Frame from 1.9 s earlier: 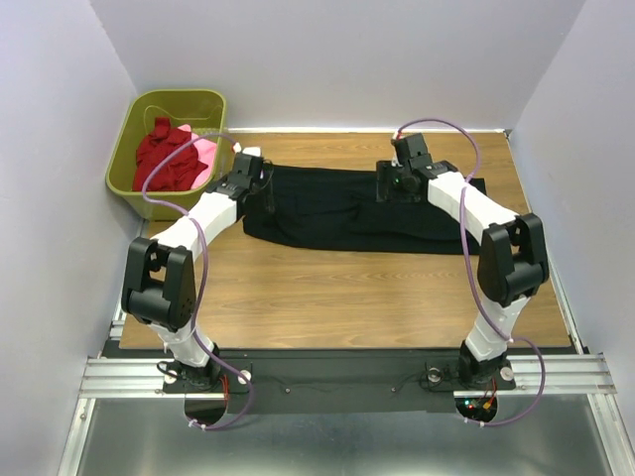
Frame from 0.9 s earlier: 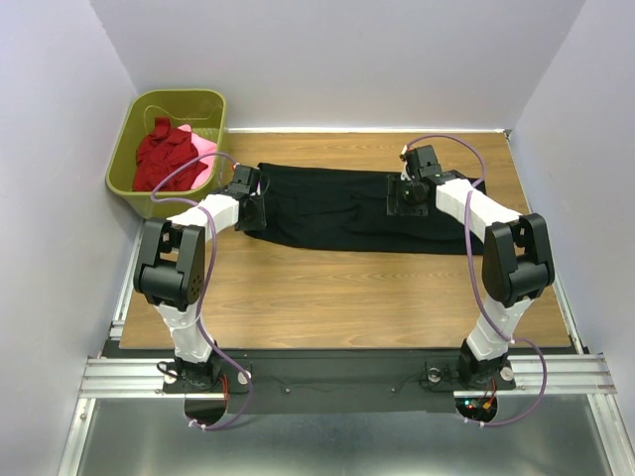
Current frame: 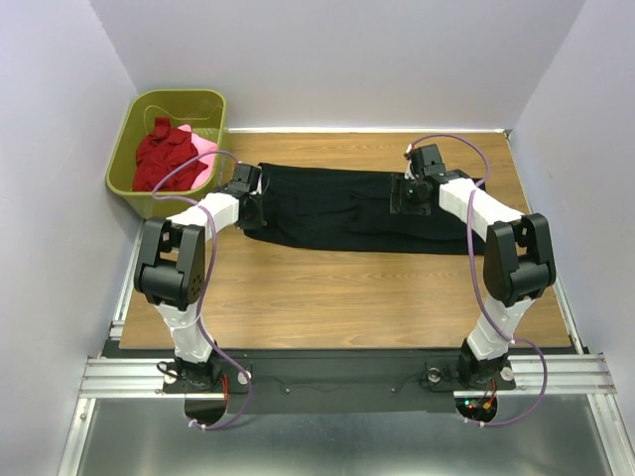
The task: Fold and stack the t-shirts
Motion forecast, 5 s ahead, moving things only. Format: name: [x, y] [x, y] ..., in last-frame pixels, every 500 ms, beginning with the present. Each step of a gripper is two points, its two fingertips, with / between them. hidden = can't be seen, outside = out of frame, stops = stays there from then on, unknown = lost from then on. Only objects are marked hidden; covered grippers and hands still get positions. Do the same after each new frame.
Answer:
robot's left gripper: [256, 227]/[256, 227] [250, 251]/[250, 251] [242, 250]/[246, 249] [246, 225]/[263, 224] [259, 230]/[263, 230] [256, 241]/[256, 241] [247, 253]/[251, 252] [232, 236]/[256, 231] [267, 228]/[278, 226] [260, 245]/[270, 241] [260, 245]/[270, 242]
robot's right gripper: [388, 213]/[405, 214] [392, 212]/[409, 213] [394, 213]/[411, 214] [394, 215]/[411, 216] [394, 215]/[411, 216] [394, 215]/[411, 216] [395, 215]/[411, 216] [365, 209]/[383, 204] [300, 213]/[310, 204] [285, 226]/[293, 218] [293, 217]/[293, 216]

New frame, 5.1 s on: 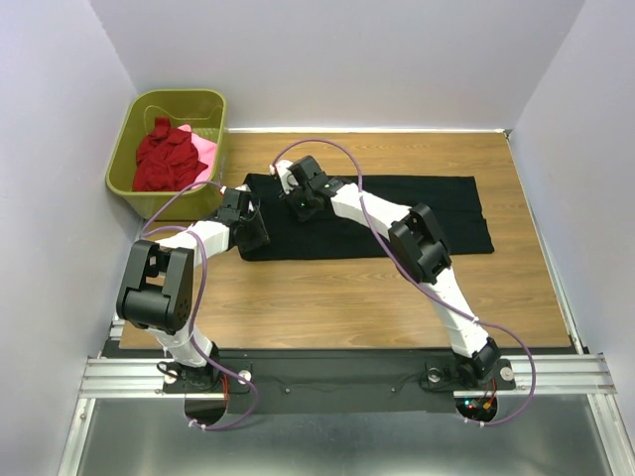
black t-shirt: [363, 217] [363, 217] [363, 217] [363, 217] [363, 217] [362, 217] [359, 220] [346, 243] [342, 249] stops
robot's left gripper: [260, 245]/[270, 242] [261, 245]/[270, 242] [259, 246]/[271, 242] [268, 220]/[287, 215] [284, 224]/[302, 220] [280, 220]/[298, 217] [283, 191]/[300, 187] [294, 176]/[311, 171] [273, 159]/[299, 153] [277, 220]/[306, 219] [293, 206]/[317, 205]
robot's right gripper: [294, 215]/[294, 214] [298, 187]/[302, 183] [340, 184]/[355, 177] [416, 207]/[434, 211] [421, 230]/[438, 235] [422, 237]/[438, 241] [397, 266]/[413, 270] [329, 311]/[345, 311] [333, 277]/[351, 272] [372, 262]/[382, 260] [381, 288]/[390, 286]

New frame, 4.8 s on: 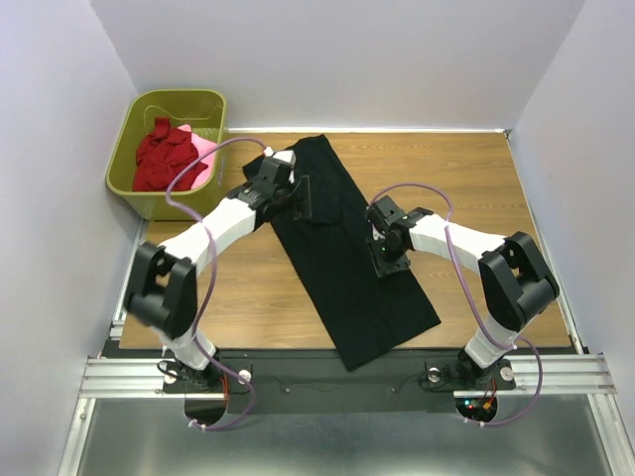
black t-shirt: [342, 249] [333, 245] [323, 241] [316, 238] [316, 238] [316, 238] [317, 237] [319, 229] stops
robot's left gripper: [282, 213]/[310, 212] [297, 209]/[319, 209] [299, 188]/[320, 187] [279, 179]/[305, 176] [229, 214]/[260, 205] [257, 255]/[277, 248] [277, 251]/[294, 246] [289, 228]/[306, 224] [281, 244]/[302, 240] [277, 311]/[300, 309] [283, 320]/[299, 320]
robot's right gripper: [380, 279]/[389, 277] [377, 292]/[386, 290] [353, 295]/[362, 293] [338, 274]/[349, 272] [363, 243]/[380, 243] [355, 249]/[362, 249] [352, 259]/[357, 259] [355, 238]/[360, 239] [370, 241]/[390, 244] [387, 274]/[409, 277] [386, 279]/[408, 282]

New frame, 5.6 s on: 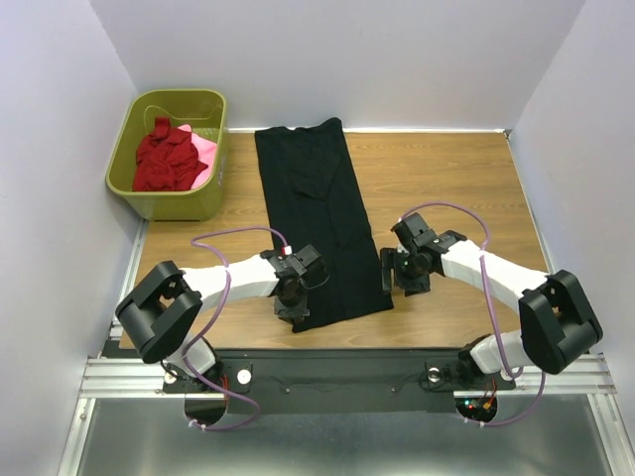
black t-shirt: [320, 226] [320, 226] [320, 227] [322, 231] [321, 223] [318, 208] [316, 201] stops
robot's left gripper: [296, 323]/[297, 323] [297, 323]/[297, 323] [297, 323]/[297, 323] [295, 325]/[295, 325] [298, 322]/[298, 322] [282, 257]/[282, 257] [269, 233]/[269, 233] [271, 223]/[271, 223] [270, 228]/[270, 228] [261, 222]/[273, 220] [262, 208]/[285, 204]
robot's right gripper: [380, 294]/[403, 295] [384, 303]/[394, 303] [385, 305]/[388, 305] [392, 308]/[392, 308] [400, 300]/[400, 300] [380, 224]/[380, 224] [363, 205]/[363, 205] [367, 199]/[367, 199] [363, 203]/[363, 203] [362, 202]/[370, 200] [356, 202]/[368, 200]

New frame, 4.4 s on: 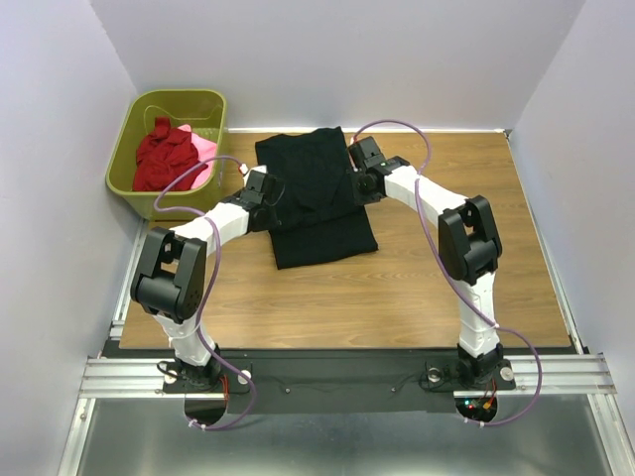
black t-shirt: [316, 197] [316, 197] [316, 197] [316, 197] [316, 197] [316, 197] [318, 199] [325, 206] [331, 211] stops
robot's left gripper: [265, 225]/[272, 223] [257, 206]/[281, 202] [281, 240]/[296, 239] [280, 226]/[295, 226] [274, 186]/[291, 185] [273, 205]/[295, 201] [292, 248]/[304, 245] [293, 255]/[304, 252] [285, 221]/[295, 218] [293, 216]/[296, 215] [289, 217]/[299, 214]
robot's right gripper: [362, 202]/[366, 201] [360, 199]/[374, 197] [342, 220]/[348, 220] [339, 214]/[343, 213] [338, 182]/[346, 182] [338, 209]/[351, 209] [345, 244]/[352, 247] [370, 251]/[375, 258] [364, 210]/[369, 214] [358, 205]/[361, 209] [368, 207]/[371, 211]

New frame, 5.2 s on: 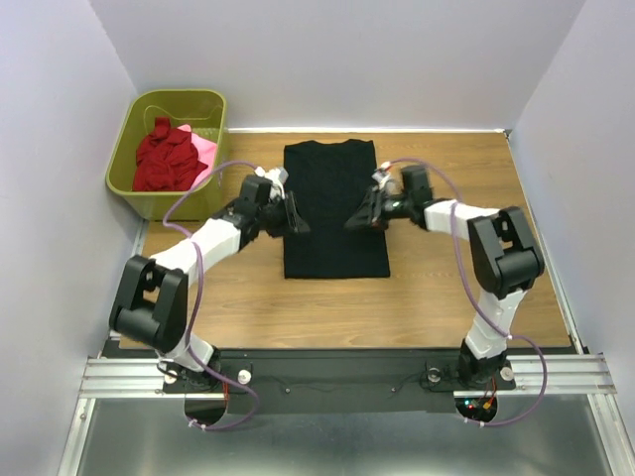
robot's left gripper: [299, 231]/[309, 229] [303, 269]/[308, 268] [300, 272]/[305, 271] [297, 272]/[301, 271] [282, 274]/[286, 273] [264, 265]/[284, 261] [275, 278]/[298, 276] [282, 278]/[298, 277] [293, 279]/[301, 279] [300, 279]/[300, 279] [300, 279]/[300, 279]
robot's right gripper: [344, 227]/[347, 229] [336, 274]/[337, 275] [343, 273]/[343, 274] [369, 274]/[369, 275] [370, 275]/[370, 275] [378, 254]/[384, 258] [396, 248]/[418, 254] [400, 256]/[423, 262] [401, 257]/[425, 263] [389, 269]/[412, 272] [389, 270]/[400, 271]

